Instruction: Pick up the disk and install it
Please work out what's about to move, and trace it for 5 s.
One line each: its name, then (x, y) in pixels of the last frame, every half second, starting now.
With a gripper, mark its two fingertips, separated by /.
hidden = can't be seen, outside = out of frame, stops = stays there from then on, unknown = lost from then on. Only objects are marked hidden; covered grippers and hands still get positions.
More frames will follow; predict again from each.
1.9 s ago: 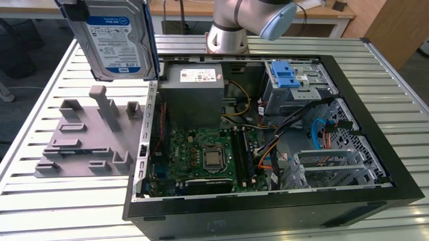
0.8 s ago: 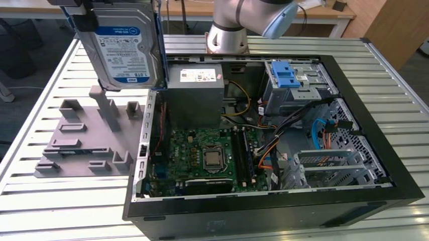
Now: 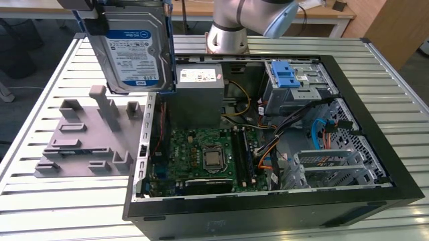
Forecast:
hard disk in blue caddy: (132, 49) (140, 49) (147, 49) (154, 50) (162, 50) (168, 50) (174, 50) (178, 50) (187, 50) (196, 50) (205, 50)
gripper: (104, 23)/(99, 34) (112, 23)/(107, 35) (119, 24)/(115, 35) (126, 24)/(122, 35) (133, 24)/(129, 36) (139, 25)/(137, 36) (144, 25)/(141, 36) (149, 25)/(147, 37) (156, 26)/(155, 37) (169, 26)/(168, 37) (180, 26)/(180, 37)

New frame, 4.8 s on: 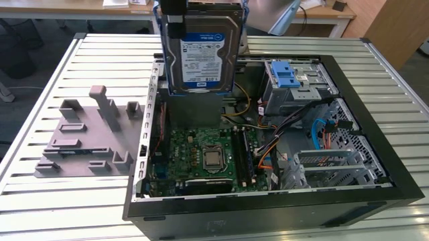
hard disk in blue caddy: (202, 50) (210, 50) (219, 50) (227, 50) (235, 50) (243, 50) (249, 50) (255, 51) (259, 51) (264, 52) (269, 52)
gripper: (176, 26)/(176, 37) (185, 26)/(186, 38) (194, 27)/(195, 38) (202, 27)/(203, 38) (211, 27)/(212, 38) (217, 27)/(219, 38) (223, 28)/(225, 39) (229, 28)/(231, 39) (233, 28)/(235, 39) (237, 28)/(240, 39) (243, 28)/(246, 39)

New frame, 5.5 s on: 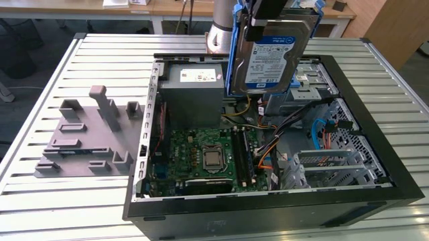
hard disk in blue caddy: (273, 52) (274, 55) (276, 57) (277, 60) (278, 62) (280, 66) (282, 72) (283, 76) (284, 81) (286, 85) (288, 90)
gripper: (246, 29)/(250, 40) (247, 29)/(251, 40) (248, 31)/(251, 42) (249, 34)/(253, 46) (250, 38)/(254, 50) (251, 42)/(255, 54) (252, 47)/(256, 60) (253, 52)/(257, 66) (254, 58)/(259, 72) (255, 63)/(260, 78) (258, 66)/(263, 80)

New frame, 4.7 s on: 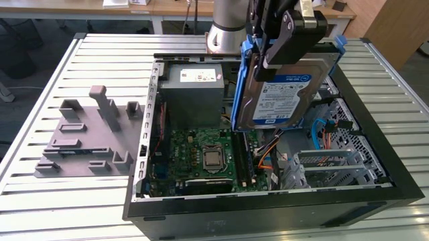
hard disk in blue caddy: (286, 87) (289, 92) (292, 97) (295, 102) (297, 106) (304, 108) (309, 109) (312, 114) (316, 117) (322, 118) (330, 118)
gripper: (256, 64)/(260, 79) (260, 66)/(265, 81) (263, 70)/(268, 85) (264, 78)/(270, 94) (267, 83)/(273, 99) (274, 85)/(280, 101) (279, 87)/(285, 103) (281, 92)/(288, 108) (285, 95)/(291, 112) (291, 96)/(298, 113) (299, 97)/(306, 114)

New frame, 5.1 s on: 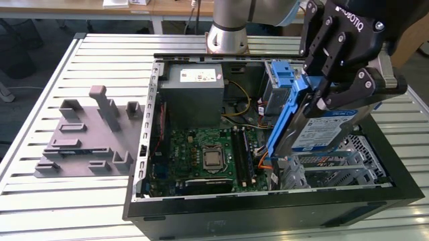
hard disk in blue caddy: (332, 118) (337, 119) (342, 120) (345, 121) (349, 123) (352, 124) (356, 124) (360, 125) (364, 125) (366, 126) (367, 127)
gripper: (301, 97)/(308, 114) (307, 98)/(315, 115) (311, 99)/(319, 115) (314, 101)/(322, 118) (318, 102)/(326, 119) (322, 103)/(330, 120) (326, 104)/(335, 120) (331, 104)/(340, 121) (335, 104)/(344, 121) (338, 105)/(348, 122) (340, 106)/(348, 122)

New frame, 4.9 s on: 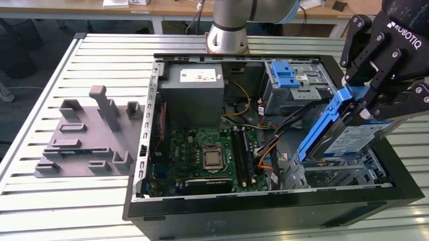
hard disk in blue caddy: (367, 127) (368, 127) (368, 128) (368, 129) (367, 130) (366, 131) (365, 132) (364, 133) (363, 134) (361, 135) (360, 137)
gripper: (339, 106)/(348, 122) (341, 106)/(349, 123) (341, 107)/(350, 124) (341, 108)/(350, 125) (341, 109)/(350, 125) (341, 110)/(349, 127) (340, 112)/(348, 128) (339, 113)/(347, 129) (338, 114)/(346, 130) (337, 116)/(344, 132) (335, 117)/(343, 133)

